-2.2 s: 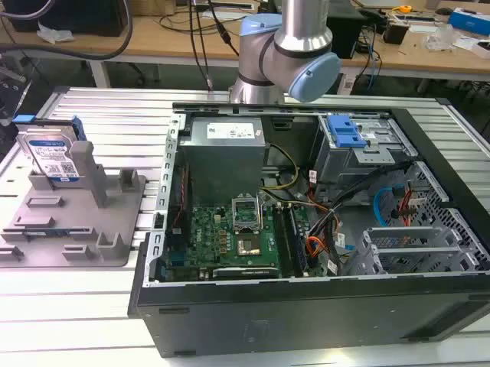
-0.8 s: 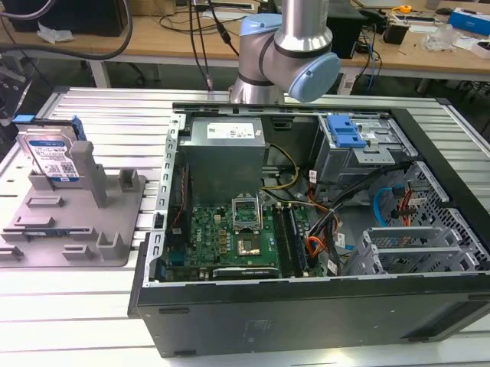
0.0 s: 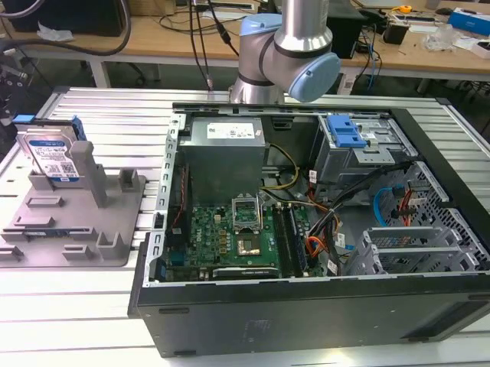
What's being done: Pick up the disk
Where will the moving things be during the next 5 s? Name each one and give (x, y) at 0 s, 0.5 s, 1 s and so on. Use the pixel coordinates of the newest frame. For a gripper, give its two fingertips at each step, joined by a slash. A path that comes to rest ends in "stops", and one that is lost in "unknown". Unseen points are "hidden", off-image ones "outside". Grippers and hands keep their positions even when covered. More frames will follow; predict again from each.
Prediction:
black two-finger gripper: (0, 144)/(16, 138) (0, 143)/(17, 138) (1, 142)/(17, 137) (4, 141)/(17, 136) (10, 140)/(17, 134) (15, 139)/(15, 130) (20, 137)/(14, 126) (23, 134)/(14, 125) (23, 134)/(13, 125) (21, 133)/(13, 124) (19, 133)/(13, 124)

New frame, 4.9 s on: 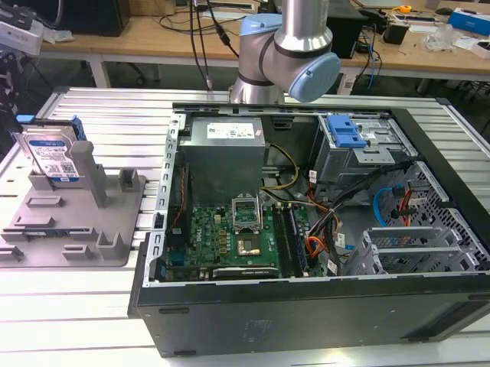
black two-finger gripper: (19, 133)/(12, 124) (17, 133)/(14, 123) (16, 133)/(15, 122) (15, 133)/(15, 122) (13, 134)/(21, 118) (12, 128)/(25, 111) (11, 116)/(28, 101) (5, 115)/(20, 100) (2, 115)/(17, 100) (4, 117)/(19, 102) (6, 119)/(22, 103)

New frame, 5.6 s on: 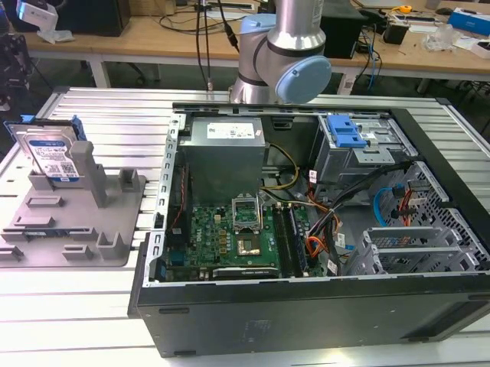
black two-finger gripper: (8, 121)/(24, 106) (11, 123)/(27, 108) (14, 125)/(29, 110) (17, 127)/(30, 112) (18, 130)/(32, 115) (20, 133)/(33, 117) (22, 136)/(35, 120) (23, 138)/(36, 122) (24, 140)/(36, 123) stops

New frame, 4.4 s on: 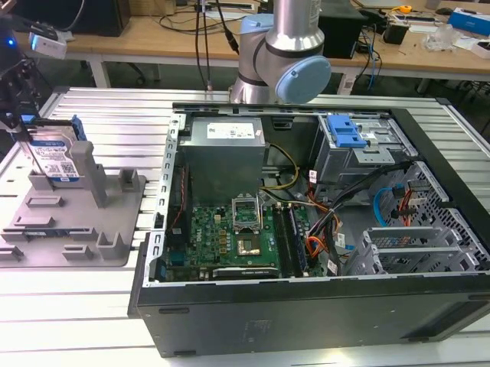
hard disk in blue caddy: (54, 153) (54, 153) (54, 153) (54, 153) (54, 153) (54, 153) (54, 153) (54, 154) (51, 146) (48, 139) (46, 131)
black two-finger gripper: (24, 141)/(37, 124) (25, 142)/(38, 126) (27, 143)/(37, 128) (28, 143)/(36, 131) (29, 143)/(34, 133) (29, 143)/(34, 134) (30, 144)/(34, 134) (30, 144)/(34, 135) (25, 135)/(30, 126) (21, 127)/(25, 118) (16, 119)/(21, 110)

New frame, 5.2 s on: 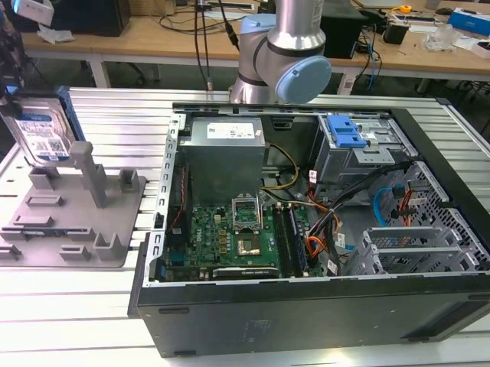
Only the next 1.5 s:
hard disk in blue caddy: (44, 128) (38, 113) (31, 98) (28, 89)
black two-finger gripper: (15, 115)/(19, 107) (9, 97)/(12, 89) (3, 78)/(4, 71) (0, 67)/(0, 60)

